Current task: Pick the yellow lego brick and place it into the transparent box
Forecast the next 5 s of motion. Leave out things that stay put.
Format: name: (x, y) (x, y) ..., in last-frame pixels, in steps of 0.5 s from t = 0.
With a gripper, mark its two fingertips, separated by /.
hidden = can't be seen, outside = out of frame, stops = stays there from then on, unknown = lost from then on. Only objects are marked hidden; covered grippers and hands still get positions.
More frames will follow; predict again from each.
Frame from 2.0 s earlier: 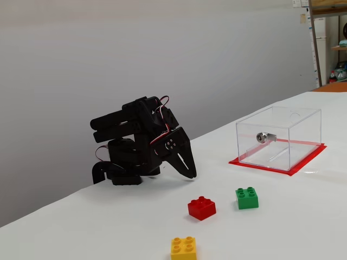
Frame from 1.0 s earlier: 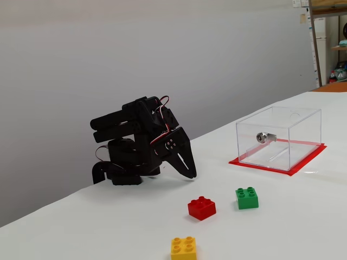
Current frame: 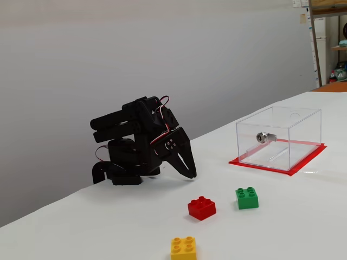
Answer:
gripper: (192, 176)/(192, 177) (192, 177)/(192, 177) (194, 172)/(194, 172) (201, 145)/(192, 151) (190, 124)/(177, 129) (166, 152)/(150, 156) (178, 184)/(160, 188) (186, 223)/(166, 227) (189, 234)/(168, 238) (189, 235)/(158, 242) (196, 250)/(165, 256)

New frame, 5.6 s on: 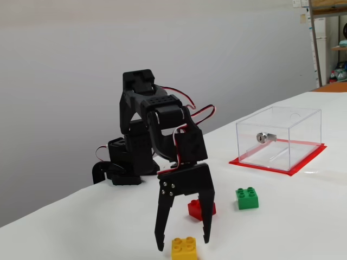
yellow lego brick: (184, 250) (184, 250) (195, 212) (206, 174) (225, 118) (245, 92) (257, 92) (265, 99) (270, 103) (274, 105) (281, 127)
gripper: (201, 249)/(171, 256) (200, 258)/outside (201, 258)/outside (212, 199)/(197, 203) (234, 119)/(222, 124) (246, 95)/(239, 100) (266, 89)/(264, 92) (266, 98)/(267, 101) (270, 107)/(272, 111) stops

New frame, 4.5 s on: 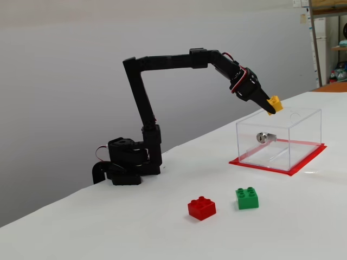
yellow lego brick: (274, 105) (281, 127) (286, 145) stops
gripper: (272, 106)/(274, 109) (271, 107)/(274, 111) (272, 107)/(275, 113) (274, 108)/(275, 112) (273, 92)/(273, 92) (231, 89)/(231, 89) (199, 124)/(199, 124) (189, 161)/(188, 162) (194, 169)/(193, 169) (195, 178)/(194, 178) (188, 180)/(188, 181)

